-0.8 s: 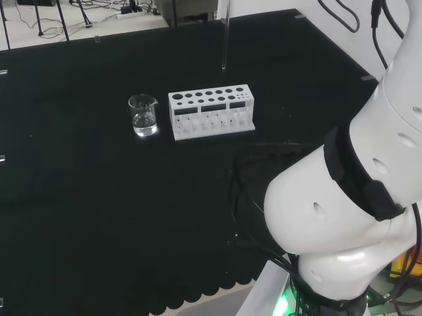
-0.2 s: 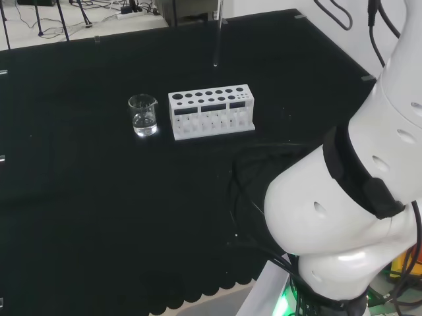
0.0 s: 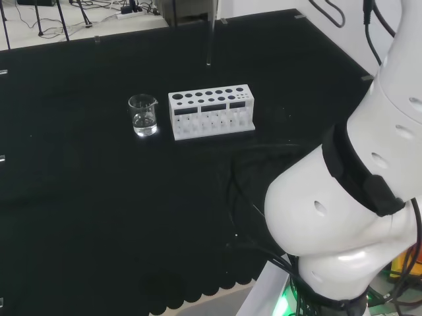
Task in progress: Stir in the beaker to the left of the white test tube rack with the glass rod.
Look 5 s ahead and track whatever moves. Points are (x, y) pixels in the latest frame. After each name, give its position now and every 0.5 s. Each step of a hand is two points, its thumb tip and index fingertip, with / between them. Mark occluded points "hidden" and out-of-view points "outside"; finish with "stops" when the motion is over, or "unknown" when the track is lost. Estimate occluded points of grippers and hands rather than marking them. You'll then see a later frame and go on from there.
glass rod: (212, 14) (182, 21) (152, 27) (140, 40) (139, 58) (141, 72) (140, 82) (137, 89) (137, 87) stops
robot hand: outside outside outside outside (138, 22)/(132, 20) (139, 34)/(133, 33) (139, 48)/(132, 47) (135, 57)/(129, 56) (135, 54)/(129, 52) (142, 54)/(136, 53) (139, 56)/(133, 54)

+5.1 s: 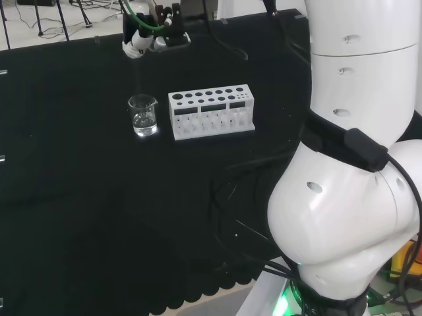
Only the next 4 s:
robot hand: (136, 55)/(130, 54) (141, 52)/(134, 51) (140, 53)/(134, 51) (136, 54)/(130, 53) (136, 47)/(129, 46) (139, 45)/(132, 44) (141, 52)/(135, 51) (135, 56)/(128, 54) (130, 50)/(123, 48)

